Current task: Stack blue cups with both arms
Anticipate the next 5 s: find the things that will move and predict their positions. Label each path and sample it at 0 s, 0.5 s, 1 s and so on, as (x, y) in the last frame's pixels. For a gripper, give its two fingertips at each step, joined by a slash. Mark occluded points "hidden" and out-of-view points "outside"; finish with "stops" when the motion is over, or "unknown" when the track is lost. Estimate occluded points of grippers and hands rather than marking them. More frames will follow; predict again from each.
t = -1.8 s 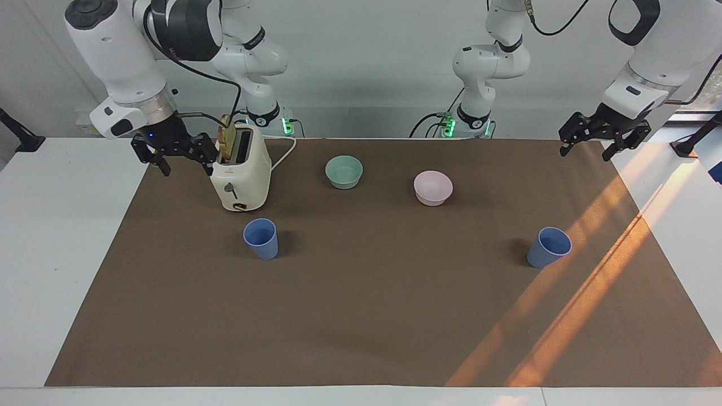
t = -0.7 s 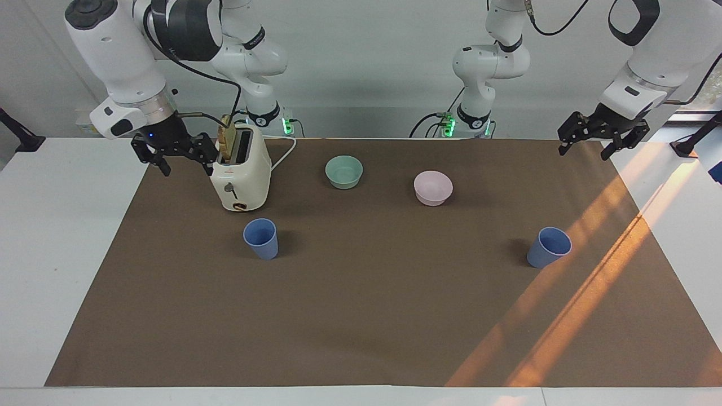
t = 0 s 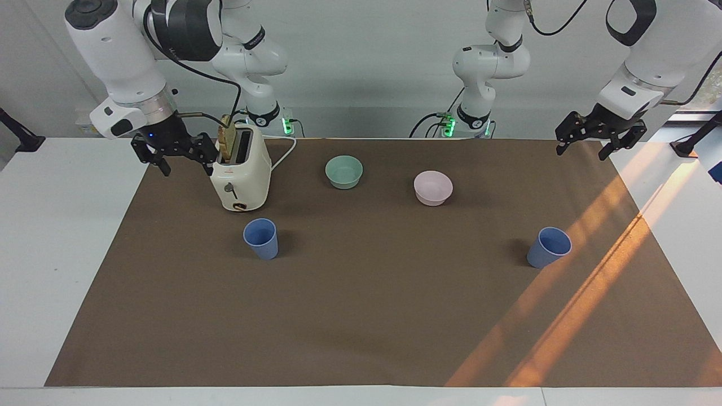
blue cup: (549, 247) (549, 247) (549, 247) (549, 247) (549, 247) (549, 247) (549, 247) (548, 248) (535, 247) (470, 241) (404, 228)
robot's left gripper: (562, 152)/(601, 157) (562, 153)/(602, 157) (566, 155)/(606, 159) (572, 164)/(612, 168) (583, 197)/(622, 199) (566, 232)/(602, 234) (553, 245)/(586, 247) (560, 250)/(569, 251) (556, 250)/(558, 250) (487, 245)/(489, 246) (412, 229)/(414, 229)

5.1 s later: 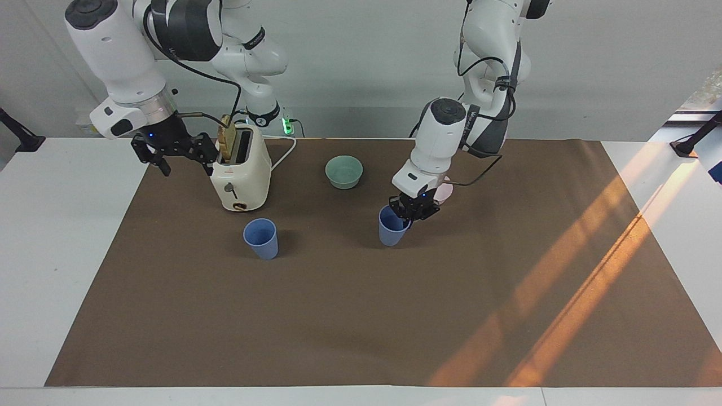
robot's left gripper: (407, 228)/(409, 228) (396, 227)/(411, 228) (436, 213)/(469, 215) (513, 196)/(549, 198) (570, 184)/(610, 187) (566, 181)/(605, 185) (562, 179)/(601, 182) (565, 176)/(603, 179) (569, 169)/(609, 172) stops
robot's right gripper: (169, 173)/(209, 173) (169, 173)/(209, 173) (169, 173)/(209, 173) (169, 173)/(208, 173) (170, 173)/(210, 173) (172, 174)/(211, 173) (182, 185)/(219, 185) (195, 209)/(230, 207) (209, 225)/(244, 221) (222, 244)/(256, 240) (237, 247)/(252, 245)

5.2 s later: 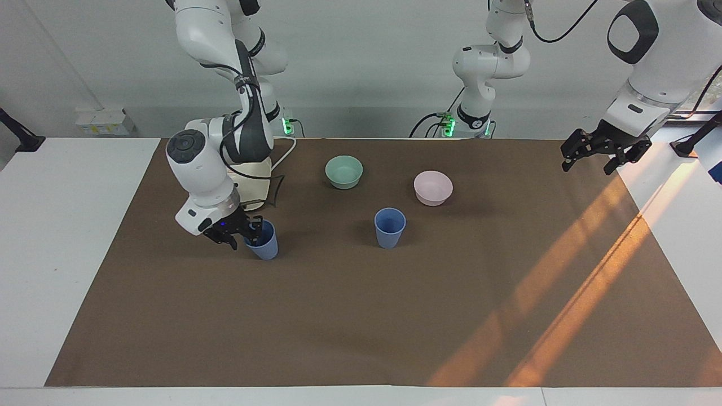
blue cup: (262, 239) (267, 238) (274, 230) (322, 216) (363, 204) (382, 199) (395, 208) (393, 213) (392, 218) stops
robot's right gripper: (242, 247)/(249, 246) (249, 243)/(251, 242) (254, 230)/(256, 230) (303, 214)/(305, 214) (349, 198)/(351, 198) (365, 193)/(367, 193) (381, 206)/(383, 206) (377, 209)/(379, 209) (374, 209)/(385, 208) (359, 209)/(395, 205) (310, 191)/(348, 191)

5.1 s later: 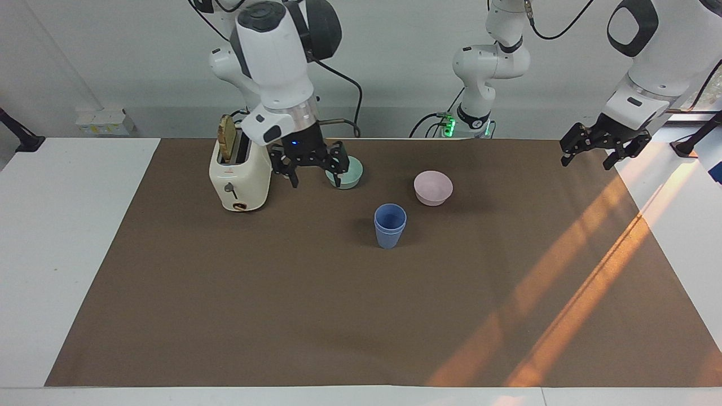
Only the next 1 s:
robot's right gripper: (297, 186)/(336, 185) (213, 162)/(255, 160) (149, 143)/(194, 139)

